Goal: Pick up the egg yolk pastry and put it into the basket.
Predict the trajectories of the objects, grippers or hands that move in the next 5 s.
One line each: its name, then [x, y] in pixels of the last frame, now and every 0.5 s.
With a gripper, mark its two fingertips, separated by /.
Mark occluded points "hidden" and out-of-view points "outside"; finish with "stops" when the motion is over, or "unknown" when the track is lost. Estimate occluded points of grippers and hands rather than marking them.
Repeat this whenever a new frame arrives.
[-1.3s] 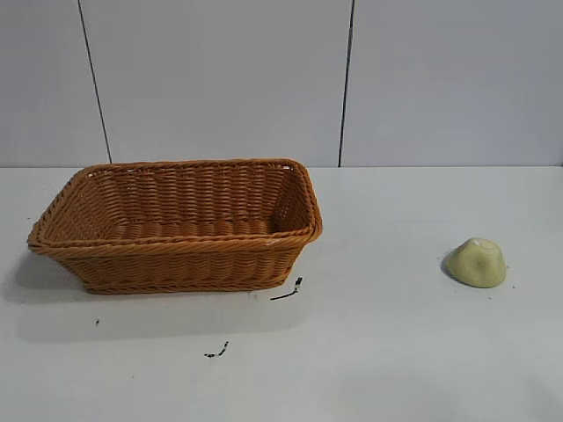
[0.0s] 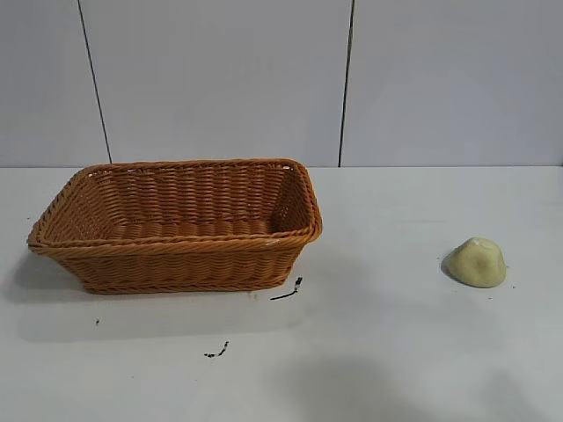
pale yellow egg yolk pastry: [476, 262] [476, 262] [476, 262] [476, 262] [476, 262] [480, 261] [486, 188] [467, 111] [372, 77] [244, 128] [205, 205]
black robot gripper: outside [549, 130]/[561, 125] [498, 183]/[546, 178] [444, 241]/[526, 237] [437, 266]/[517, 263] [466, 270]/[503, 260] [475, 198]/[509, 186] [454, 120]/[490, 106] [360, 85]/[395, 69] [234, 137]/[265, 119] [189, 208]/[233, 186]

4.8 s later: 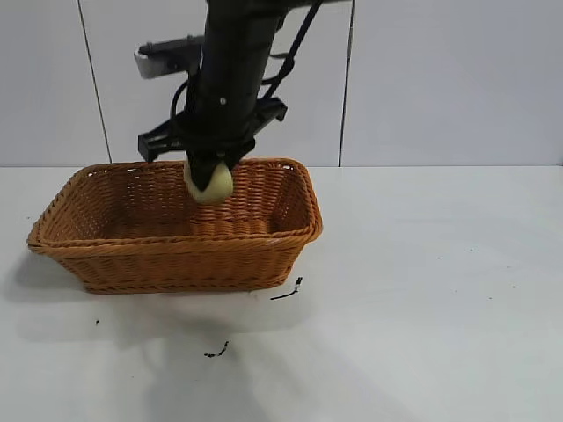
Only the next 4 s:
pale yellow egg yolk pastry: [208, 180] [201, 229] stops
black robot gripper: [201, 191]/[227, 173] [177, 223]/[239, 197] [172, 159]/[246, 135] [299, 98]/[368, 86] [402, 94]/[475, 87] [428, 78]/[506, 73] outside outside outside

